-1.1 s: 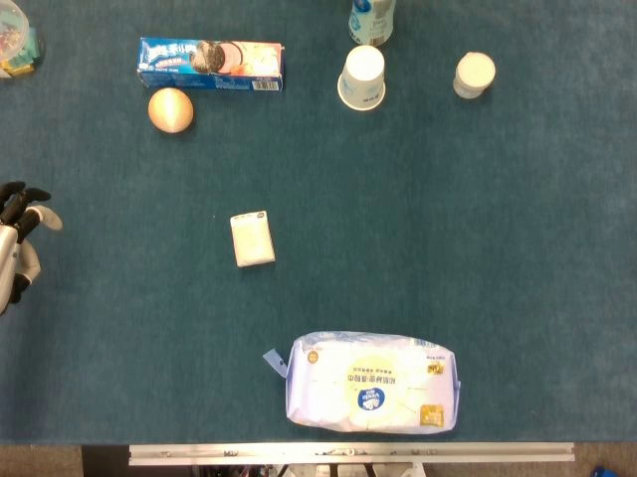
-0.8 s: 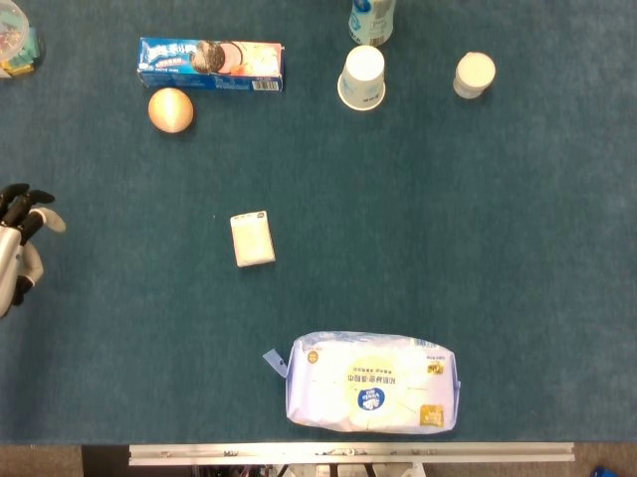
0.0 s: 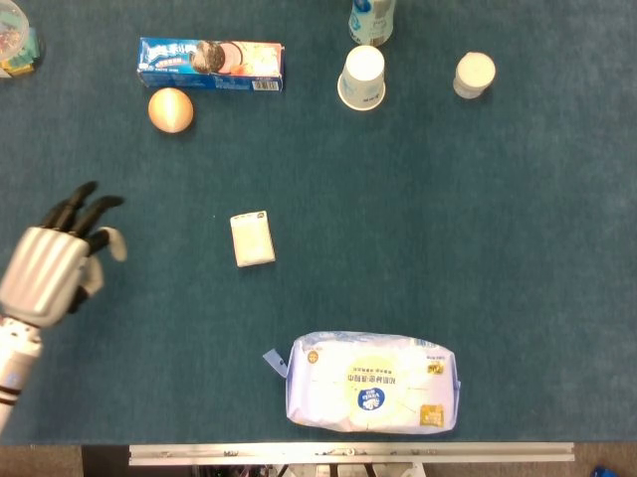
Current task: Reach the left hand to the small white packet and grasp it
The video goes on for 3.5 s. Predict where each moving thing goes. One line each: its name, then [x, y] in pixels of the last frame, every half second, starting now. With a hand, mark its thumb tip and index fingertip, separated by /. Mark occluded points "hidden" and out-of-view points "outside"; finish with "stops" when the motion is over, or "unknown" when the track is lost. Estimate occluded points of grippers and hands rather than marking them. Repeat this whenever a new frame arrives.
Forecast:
left robot hand: [93, 260]/[121, 256] [182, 280]/[215, 274] [214, 283]/[257, 257] [216, 281]/[261, 247] [214, 281]/[258, 252] [215, 279]/[265, 239] [215, 277]/[266, 233] [208, 274]/[237, 248]

